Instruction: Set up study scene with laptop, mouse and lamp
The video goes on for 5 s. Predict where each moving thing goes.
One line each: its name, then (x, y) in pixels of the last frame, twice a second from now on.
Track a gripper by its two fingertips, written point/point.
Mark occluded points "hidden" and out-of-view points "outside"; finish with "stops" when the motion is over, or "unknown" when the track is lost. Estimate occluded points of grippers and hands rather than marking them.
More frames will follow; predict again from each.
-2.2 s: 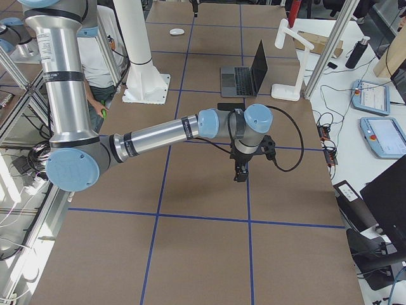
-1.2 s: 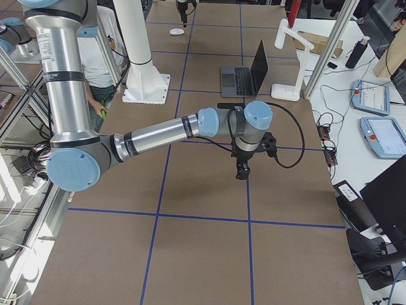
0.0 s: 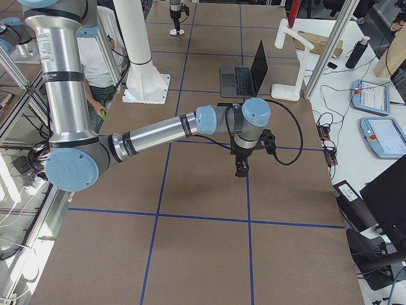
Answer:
white computer mouse: (177, 32) (176, 31) (176, 31) (183, 40) (190, 49) (198, 59) (209, 73) (220, 87) (227, 96) (232, 103) (235, 106)
robot's left gripper: (176, 32)/(178, 37) (176, 32)/(177, 36) (175, 32)/(176, 35) (176, 37)/(176, 40) (185, 47)/(185, 50) (197, 58)/(196, 62) (210, 75)/(209, 79) (221, 87)/(220, 92) (228, 96)/(228, 102) (233, 101)/(233, 108) (235, 105)/(235, 112)
robot's right gripper: (233, 155)/(238, 175) (234, 154)/(239, 174) (234, 154)/(239, 174) (234, 155)/(238, 174) (233, 156)/(237, 176) (233, 157)/(237, 177) (232, 157)/(236, 177) (232, 157)/(235, 178) (233, 159)/(236, 179) (233, 162)/(237, 182) (233, 164)/(236, 184)

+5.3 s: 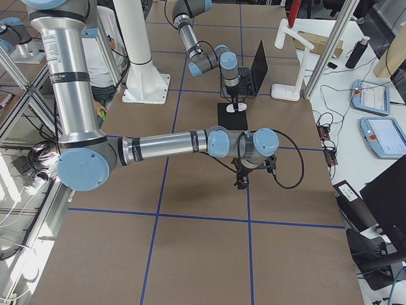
robot's left gripper: (236, 106)/(236, 112) (235, 106)/(236, 113) (235, 107)/(236, 114) (234, 106)/(235, 114) (237, 98)/(237, 107) (233, 69)/(232, 77) (231, 35)/(227, 41) (233, 10)/(229, 14) (234, 1)/(231, 5) stops
robot's right gripper: (233, 164)/(236, 184) (233, 164)/(236, 185) (233, 164)/(236, 184) (235, 164)/(238, 184) (237, 162)/(240, 182) (238, 162)/(242, 182) (243, 164)/(248, 184) (246, 166)/(250, 186) (245, 171)/(249, 191) stops

